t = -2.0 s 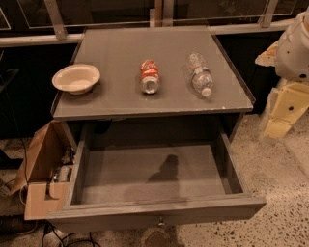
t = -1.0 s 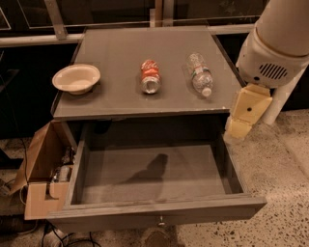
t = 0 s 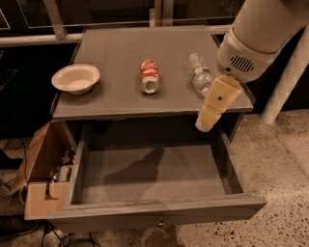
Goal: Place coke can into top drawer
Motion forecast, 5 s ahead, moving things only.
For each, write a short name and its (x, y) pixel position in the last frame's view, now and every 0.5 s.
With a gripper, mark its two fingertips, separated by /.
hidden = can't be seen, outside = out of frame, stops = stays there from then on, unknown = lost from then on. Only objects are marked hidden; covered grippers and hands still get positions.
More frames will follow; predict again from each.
robot gripper with yellow fingers: (202, 129)/(223, 63) (187, 121)/(213, 58) (181, 119)/(209, 58) (169, 109)/(201, 59) (166, 106)/(199, 59) (153, 102)/(193, 65) (139, 97)/(189, 71) (131, 90)/(183, 68) (123, 83)/(177, 64) (119, 76)/(173, 61) (118, 74)/(172, 59)

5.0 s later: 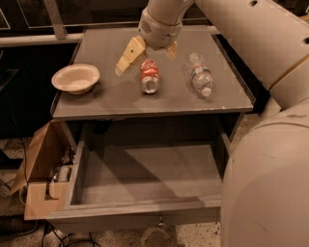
red coke can: (150, 77) (150, 77) (150, 77) (150, 77) (150, 77) (150, 75) (149, 74) (151, 72) (153, 68) (162, 67) (172, 66)
robot gripper with yellow fingers: (118, 74)/(172, 59) (110, 64)/(164, 54) (112, 65)/(165, 57) (124, 74)/(173, 66) (129, 79)/(172, 70) (137, 79)/(165, 71) (141, 79)/(161, 71) (143, 78)/(161, 69) (144, 73)/(162, 64) (154, 72)/(172, 63) (164, 71)/(182, 63)

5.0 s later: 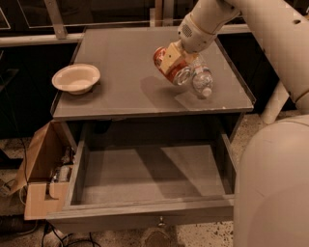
red coke can: (172, 66) (175, 67) (181, 81) (185, 99) (188, 113) (191, 128) (193, 138) (195, 145) (193, 149) (187, 161) (183, 169)
robot gripper with yellow fingers: (164, 71)/(182, 63) (167, 73)/(186, 63) (172, 87)/(192, 77) (176, 104)/(196, 94) (178, 118)/(199, 109) (181, 133)/(202, 124) (182, 143)/(204, 134) (184, 149)/(206, 141) (182, 152)/(204, 145) (176, 164)/(198, 159) (172, 173)/(195, 170)

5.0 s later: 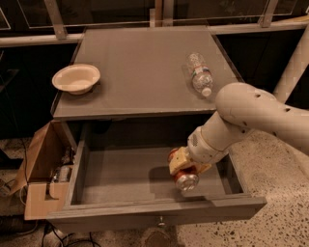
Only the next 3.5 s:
red coke can: (183, 169) (181, 170) (175, 172) (172, 174) (171, 176) (170, 175) (169, 175) (170, 178)
robot gripper with yellow fingers: (172, 173)/(195, 170) (170, 173)/(193, 171) (164, 173)/(187, 174) (162, 175)/(184, 177) (161, 176)/(183, 180) (160, 176)/(183, 180) (159, 175)/(183, 180) (156, 175)/(184, 181)

